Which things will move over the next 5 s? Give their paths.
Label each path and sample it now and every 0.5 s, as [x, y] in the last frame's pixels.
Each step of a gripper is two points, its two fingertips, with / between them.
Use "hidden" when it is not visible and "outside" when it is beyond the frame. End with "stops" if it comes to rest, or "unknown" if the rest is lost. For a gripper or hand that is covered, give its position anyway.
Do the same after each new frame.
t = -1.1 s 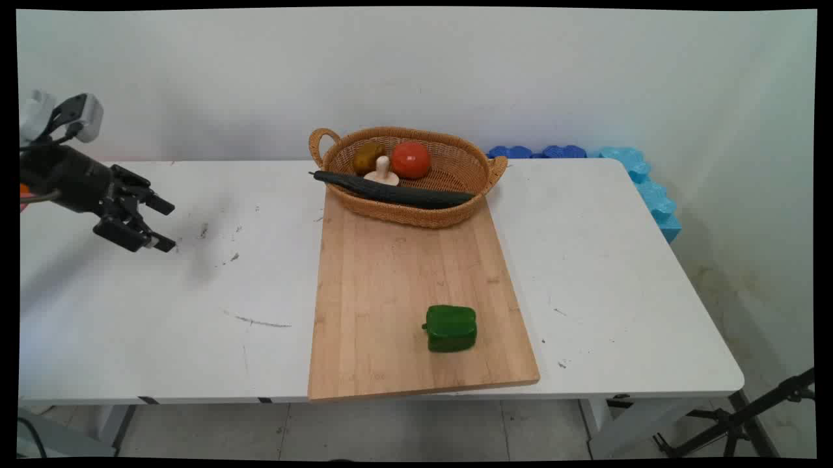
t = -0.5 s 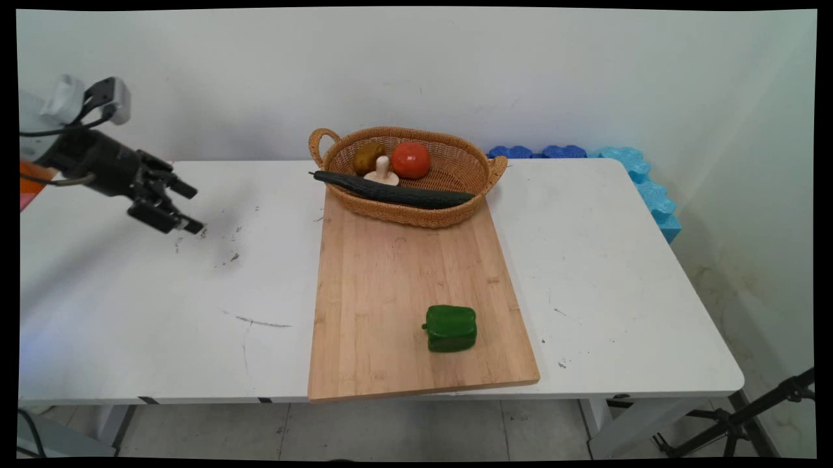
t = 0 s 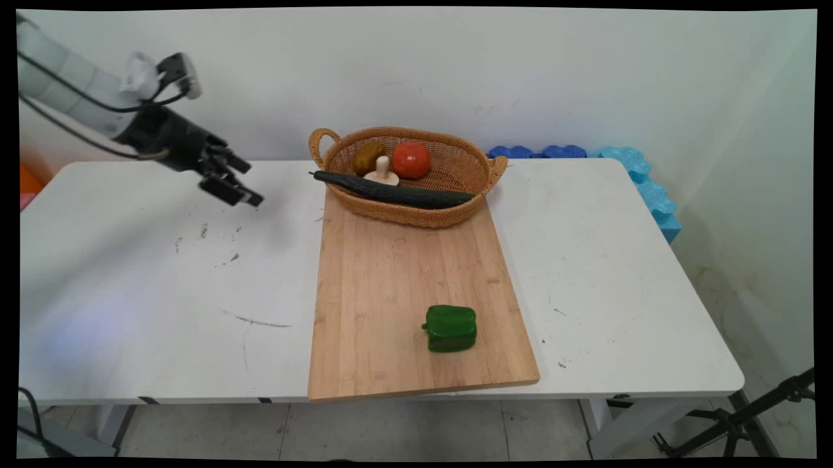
long dark green cucumber: [392, 192] [392, 192] [392, 192] [392, 192] [392, 192] [392, 192] [398, 186] [401, 180] [400, 167] [395, 166] [389, 189]
black robot gripper: [260, 202]/[249, 168] [329, 189]/[317, 158] [378, 188]/[370, 156] [408, 194]/[404, 162] [421, 203]/[422, 171] [424, 208]/[427, 178] [426, 203]/[428, 183] [429, 194]/[432, 176] [433, 177]/[434, 160] [433, 174]/[434, 157] [431, 195]/[430, 177]

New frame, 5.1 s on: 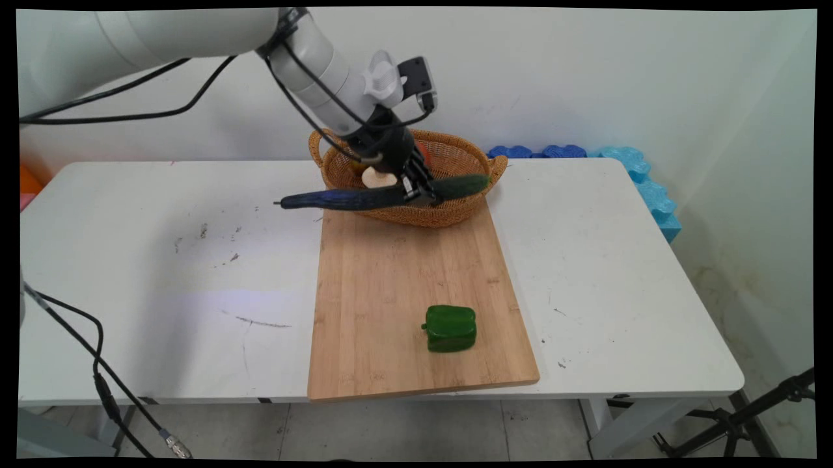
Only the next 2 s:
long dark green cucumber: [387, 196] [378, 222] [382, 235] [388, 247] [392, 256]
black robot gripper: [431, 202]/[429, 183] [420, 230]/[420, 210] [419, 246]/[420, 221] [419, 262]/[422, 232] [419, 274]/[423, 239]

